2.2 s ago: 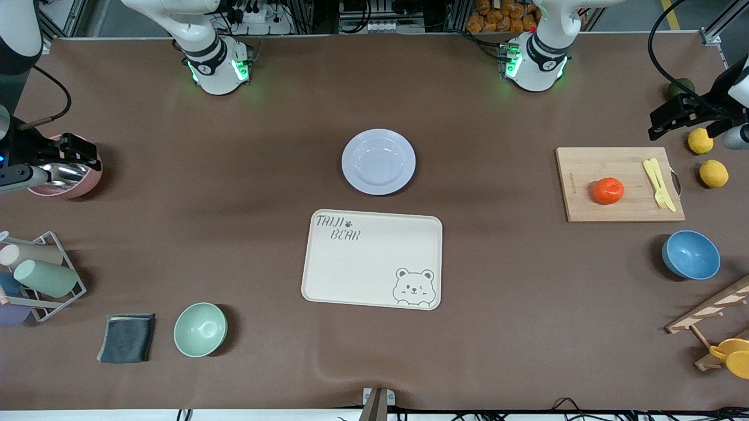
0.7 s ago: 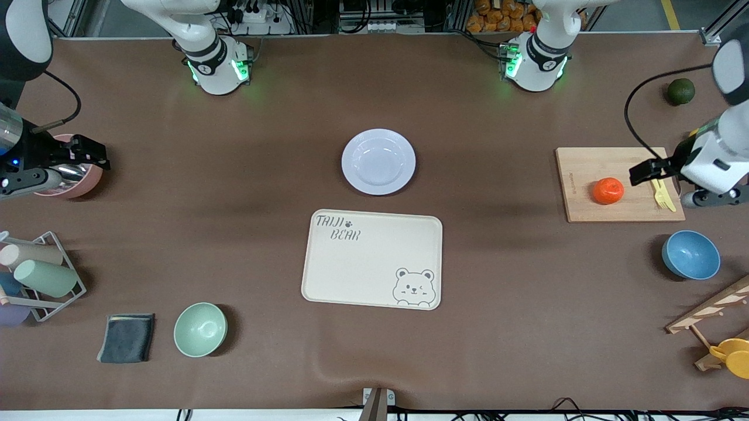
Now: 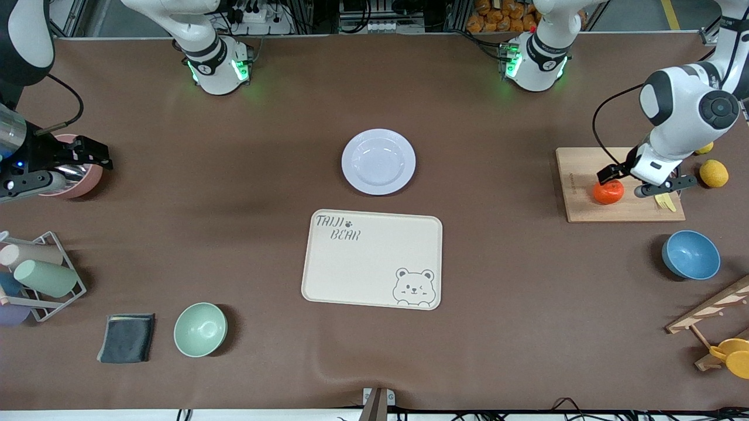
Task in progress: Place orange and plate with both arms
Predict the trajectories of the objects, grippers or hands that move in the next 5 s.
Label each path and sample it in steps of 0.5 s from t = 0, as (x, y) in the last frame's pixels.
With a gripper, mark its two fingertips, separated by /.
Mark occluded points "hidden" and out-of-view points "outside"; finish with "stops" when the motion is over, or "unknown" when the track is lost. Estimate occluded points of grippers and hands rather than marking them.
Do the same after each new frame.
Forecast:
orange: (607, 191) (607, 191) (609, 191) (609, 190) (609, 190) (612, 191) (601, 198) (561, 207) (491, 194) hidden hidden
robot's left gripper: (602, 183)/(633, 176) (594, 190)/(623, 183) (596, 193)/(626, 187) (597, 194)/(626, 187) (598, 194)/(627, 188) (597, 194)/(619, 189) (603, 203)/(628, 198) (548, 211)/(574, 207) (456, 189)/(482, 182) (389, 165)/(411, 155) (372, 162)/(392, 152)
robot's right gripper: (66, 177)/(109, 166) (79, 181)/(120, 170) (99, 181)/(136, 169) (110, 183)/(145, 171) (109, 183)/(143, 171) (108, 183)/(142, 171) (115, 182)/(148, 171) (147, 175)/(171, 166) (175, 172)/(193, 165) (213, 174)/(228, 168) (254, 176)/(270, 170)

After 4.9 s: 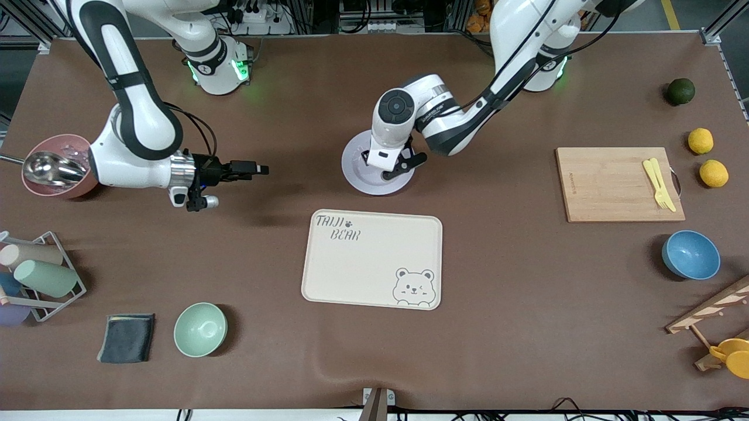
robot's left gripper: (373, 161)/(394, 150) (368, 164)/(388, 154) (363, 169)/(389, 157) (403, 187)/(433, 169) (478, 213)/(514, 194) (524, 214)/(565, 199) (613, 184)/(660, 176) (638, 166)/(686, 162) (639, 161)/(688, 157) stops
robot's right gripper: (252, 176)/(268, 170) (274, 179)/(287, 173) (292, 179)/(305, 173) (308, 177)/(321, 171) (324, 173)/(336, 167) (334, 171)/(345, 165) (342, 167)/(352, 162) (347, 165)/(355, 161) (352, 162)/(357, 160) (357, 163)/(358, 162) (361, 165)/(362, 165)

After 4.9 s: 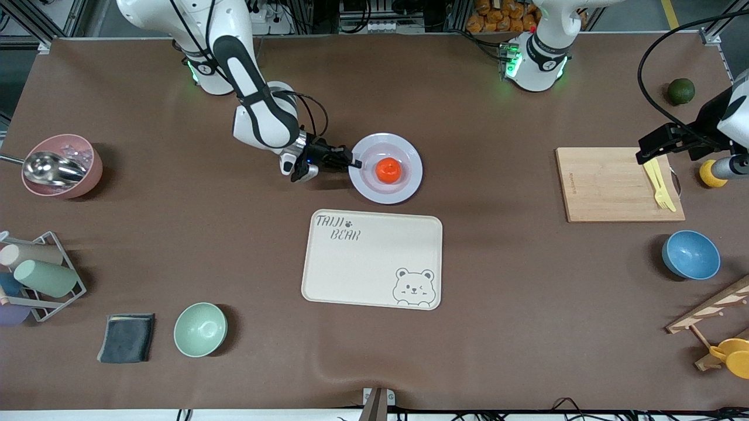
orange: (389, 171) (394, 173) (387, 192) (389, 217) (377, 247) (378, 252) (379, 256) stops
pale lavender plate: (385, 168) (390, 170) (384, 188) (387, 213) (374, 243) (374, 248) (373, 252) stops
robot's left gripper: (640, 160)/(689, 156) (643, 158)/(692, 154) (643, 158)/(692, 154) (642, 156)/(691, 152) (642, 156)/(690, 152) (649, 156)/(698, 151) stops
robot's right gripper: (360, 165)/(362, 165) (364, 164)/(365, 164) (356, 183)/(357, 182) (361, 206)/(361, 206) (348, 237)/(348, 237) (347, 239)/(348, 239) (343, 241)/(346, 241) (338, 243)/(343, 243) (331, 244)/(336, 244) (327, 242)/(333, 243) (327, 237)/(336, 240)

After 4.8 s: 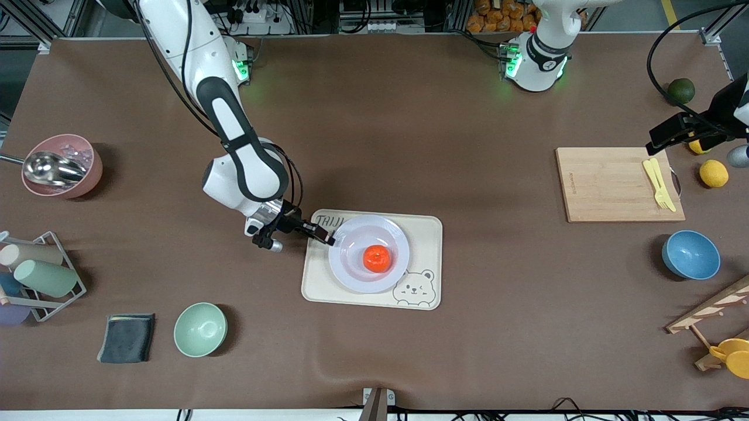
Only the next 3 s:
robot's right gripper: (327, 241)/(334, 242) (314, 231)/(329, 236) (276, 225)/(297, 228) (222, 216)/(247, 217) (155, 204)/(186, 205) (84, 187)/(119, 188) (67, 154)/(106, 152)

